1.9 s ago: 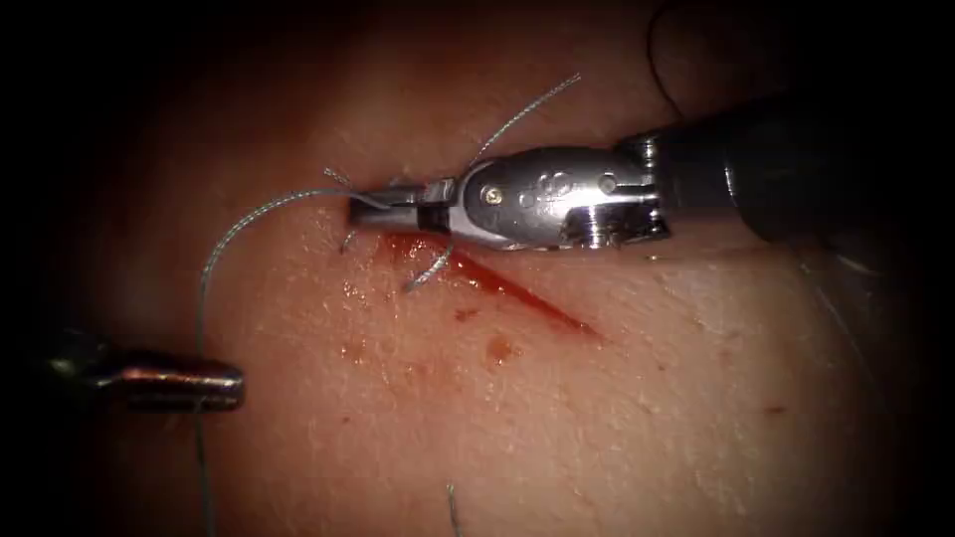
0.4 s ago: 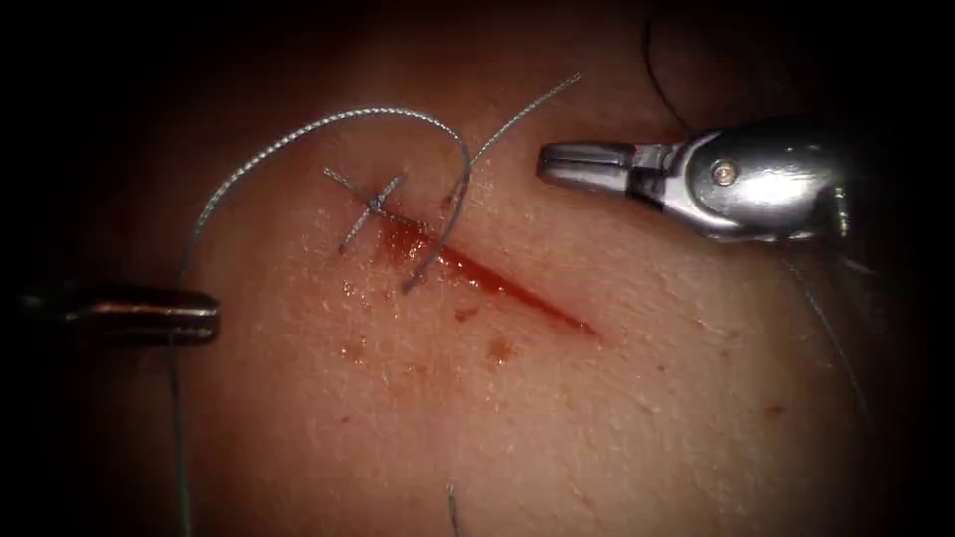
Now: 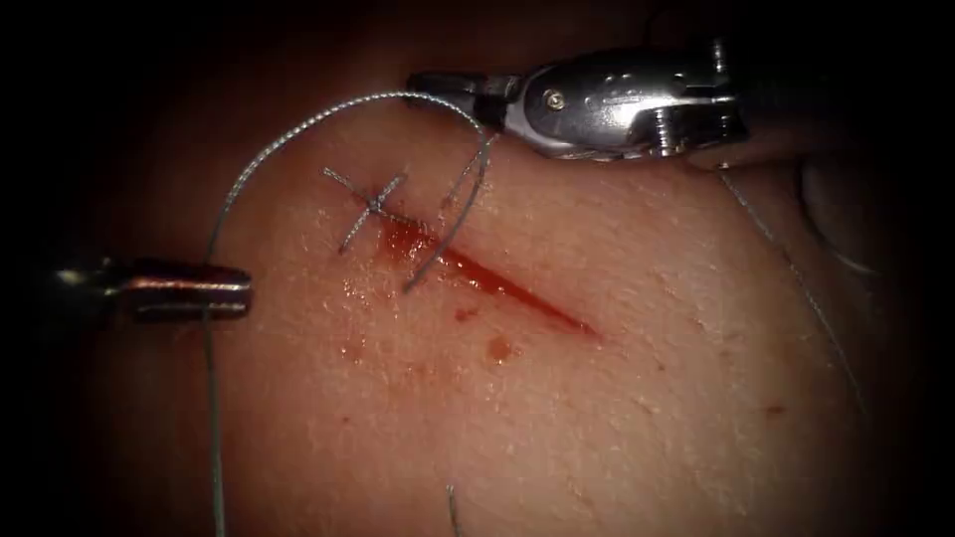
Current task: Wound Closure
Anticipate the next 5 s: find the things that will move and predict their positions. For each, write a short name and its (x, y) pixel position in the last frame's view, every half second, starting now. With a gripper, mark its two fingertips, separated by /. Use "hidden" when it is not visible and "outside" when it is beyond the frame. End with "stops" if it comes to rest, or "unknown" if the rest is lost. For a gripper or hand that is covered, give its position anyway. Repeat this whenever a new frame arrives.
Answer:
blue-green suture thread: (336, 231) (380, 231) (406, 254) (403, 254) (400, 256) (399, 266) (398, 275) (397, 283) (397, 283) (407, 282) (413, 279)
left gripper: (251, 283)/(249, 306) (324, 233)/(322, 252) (378, 246)/(375, 264) (382, 324)/(380, 343) (387, 368)/(386, 388) (399, 277)/(397, 297) (411, 186)/(409, 207) (421, 122)/(418, 142) (419, 139)/(415, 157) (395, 157)/(392, 175) (372, 192)/(369, 210)
right gripper: (410, 79)/(409, 92) (370, 119)/(366, 136) (352, 133)/(349, 151) (346, 105)/(328, 169) (337, 94)/(309, 196) (323, 154)/(304, 257) (308, 214)/(299, 318) (302, 255)/(302, 360) (308, 246)/(313, 355) (318, 224)/(322, 334) (341, 193)/(341, 301)

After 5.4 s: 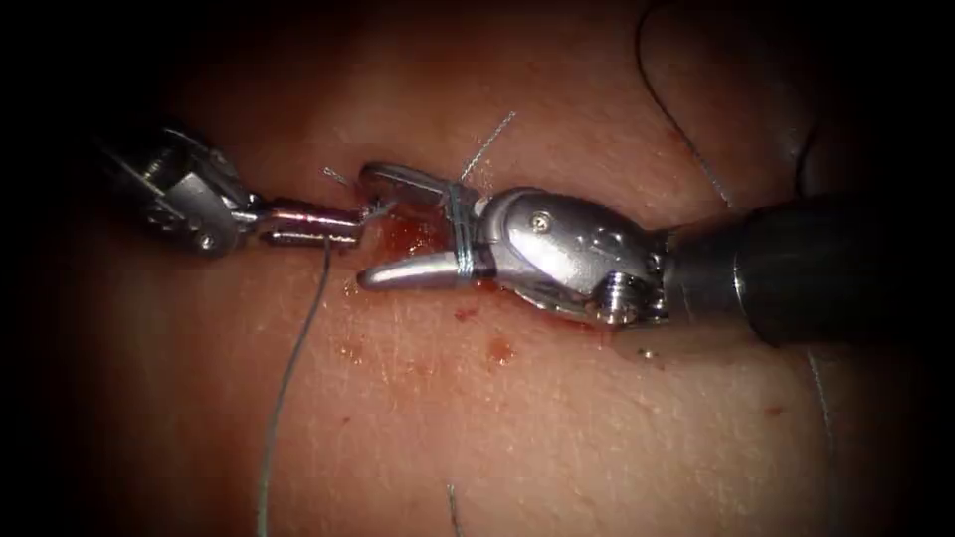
blue-green suture thread: (412, 276) (440, 274) (455, 272) (449, 274) (436, 268) (431, 254) (425, 239) (436, 241) (446, 242) (455, 243) (463, 243)
left gripper: (361, 222)/(358, 240) (419, 258)/(416, 274) (456, 245)/(452, 262) (461, 231)/(457, 248) (442, 198)/(438, 212) (432, 99)/(429, 111) (422, 0)/(419, 10) outside outside outside outside
right gripper: (361, 173)/(358, 280) (413, 137)/(372, 222) (482, 140)/(424, 203) (481, 133)/(420, 181) (426, 144)/(374, 184) (406, 181)/(376, 205) (386, 218)/(378, 225) (384, 234)/(375, 241) (370, 295)/(360, 304) (348, 386)/(336, 397) (331, 375)/(319, 386)

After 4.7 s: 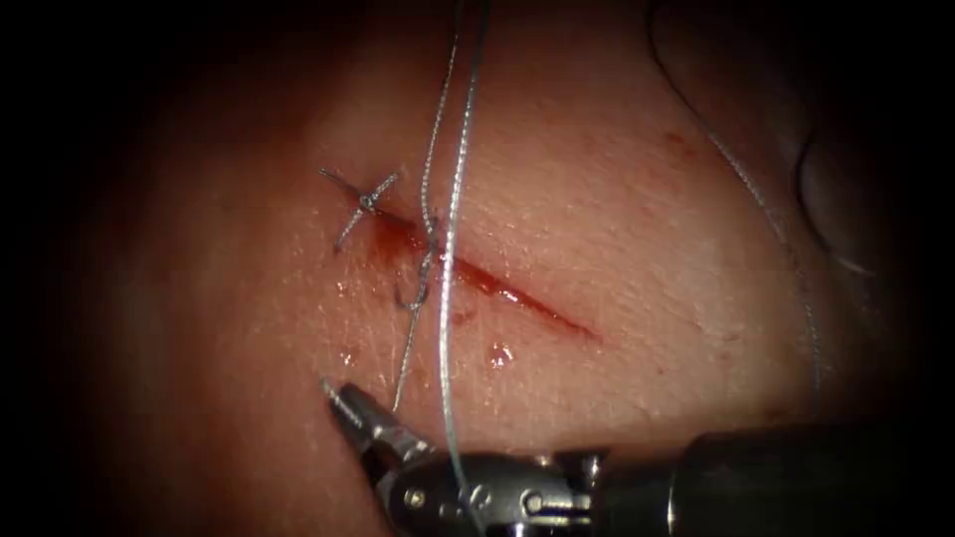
blue-green suture thread: (458, 243) (467, 243) (476, 243) (477, 246) (480, 252) (434, 275) (392, 301) (397, 333) stops
left gripper: outside outside outside outside outside outside (300, 148)/(300, 175) (301, 293)/(301, 319) (311, 328)/(310, 352) (315, 311)/(314, 334) (313, 285)/(312, 306)
right gripper: (339, 383)/(327, 392) (325, 370)/(313, 382) (312, 362)/(298, 376) (303, 376)/(290, 389) (300, 390)/(256, 462) (330, 460)/(288, 523) (335, 292)/(300, 380) (259, 202)/(249, 233) (230, 195)/(226, 210) (235, 217)/(238, 249) (252, 249)/(267, 311)

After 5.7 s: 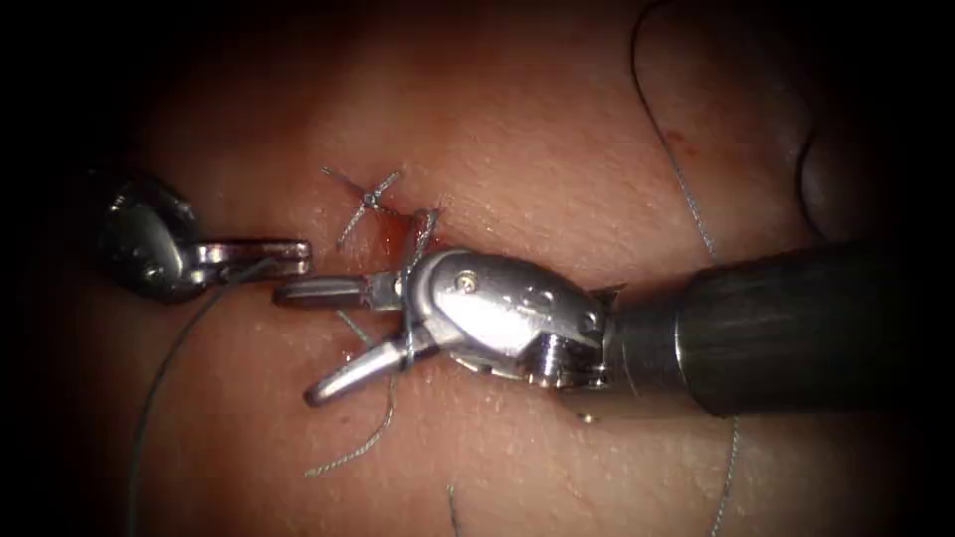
blue-green suture thread: (400, 343) (398, 343) (403, 346) (403, 346) (418, 336) (432, 310) (433, 306) (436, 303) (442, 297) (451, 291) (438, 297)
left gripper: (310, 249)/(309, 267) (324, 264)/(322, 282) (321, 273)/(319, 291) (319, 279)/(318, 297) (270, 336)/(269, 354) (199, 446)/(196, 463) outside outside outside outside outside
right gripper: (275, 295)/(307, 398) (272, 352)/(325, 437) (301, 440)/(369, 507) (342, 459)/(355, 474) (361, 392)/(373, 407) (403, 261)/(413, 277) (444, 193)/(453, 211) (464, 157)/(472, 175) (469, 133)/(477, 150) (479, 119)/(486, 139) (467, 147)/(474, 165)

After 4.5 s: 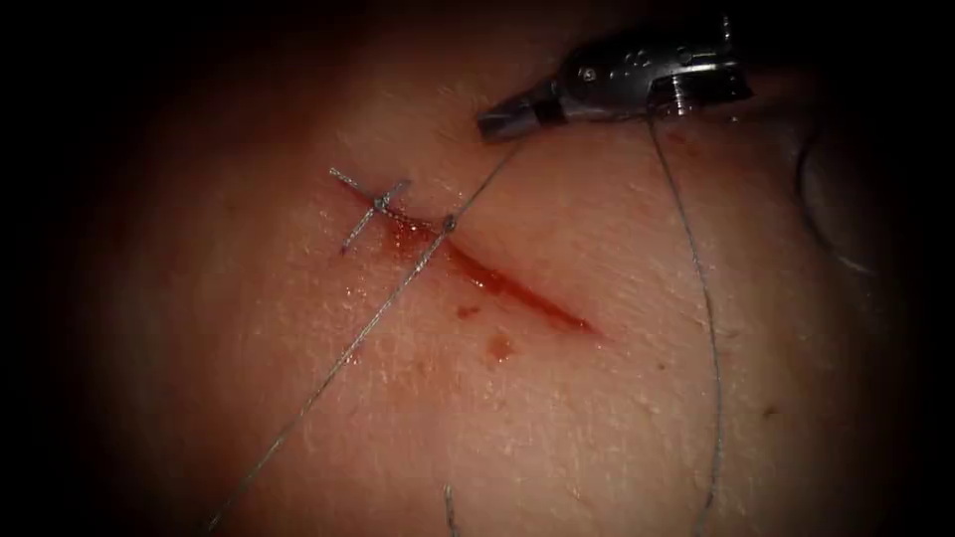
blue-green suture thread: (451, 291) (438, 297) (433, 292) (436, 289) (435, 291) (417, 306) (405, 299) (388, 283) (410, 283) (423, 283) (435, 283)
left gripper: outside outside outside outside outside (111, 384)/(111, 408) (195, 277)/(196, 302) (289, 158)/(289, 180) (334, 152)/(334, 173) (358, 182)/(357, 202) (382, 212)/(380, 231)
right gripper: (479, 119)/(486, 139) (467, 147)/(474, 165) (475, 106)/(486, 172) (539, 74)/(545, 119) (585, 52)/(576, 84) (446, 85)/(409, 177) (296, 164)/(260, 260) (257, 224)/(224, 322) (300, 218)/(263, 325) (358, 194)/(320, 284) (415, 170)/(377, 243)

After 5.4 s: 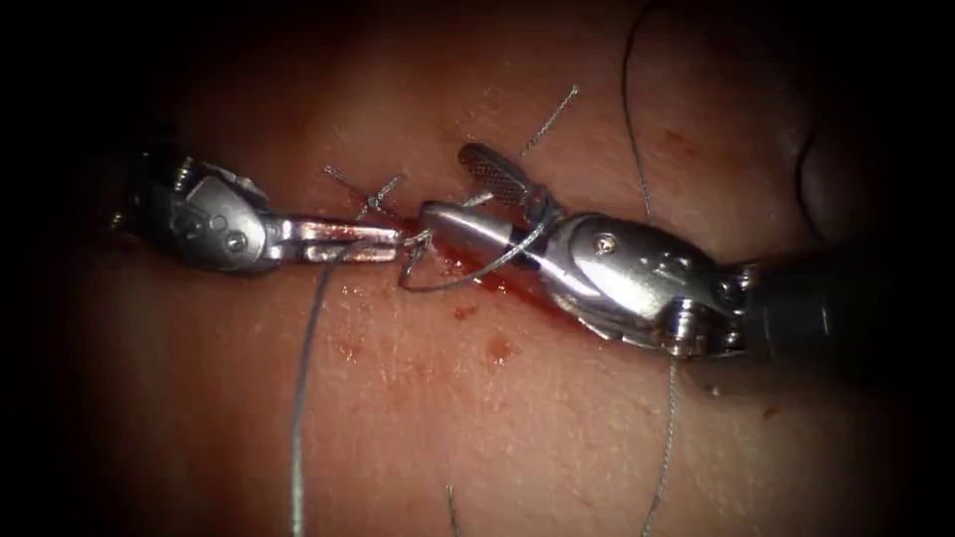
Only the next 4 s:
blue-green suture thread: (445, 283) (466, 276) (477, 268) (476, 268) (475, 268) (458, 269) (437, 270) (420, 264) (433, 254)
left gripper: (401, 236)/(398, 254) (446, 225)/(445, 243) (464, 195)/(461, 213) (455, 207)/(452, 224) (445, 218)/(442, 236) (430, 231)/(428, 249) (397, 214)/(394, 233) (336, 122)/(336, 140) outside
right gripper: (461, 151)/(422, 210) (524, 140)/(464, 185) (571, 128)/(504, 158) (545, 123)/(483, 154) (519, 118)/(462, 149) (471, 112)/(441, 131) (439, 132)/(428, 144) (434, 197)/(424, 210) (379, 255)/(370, 267)

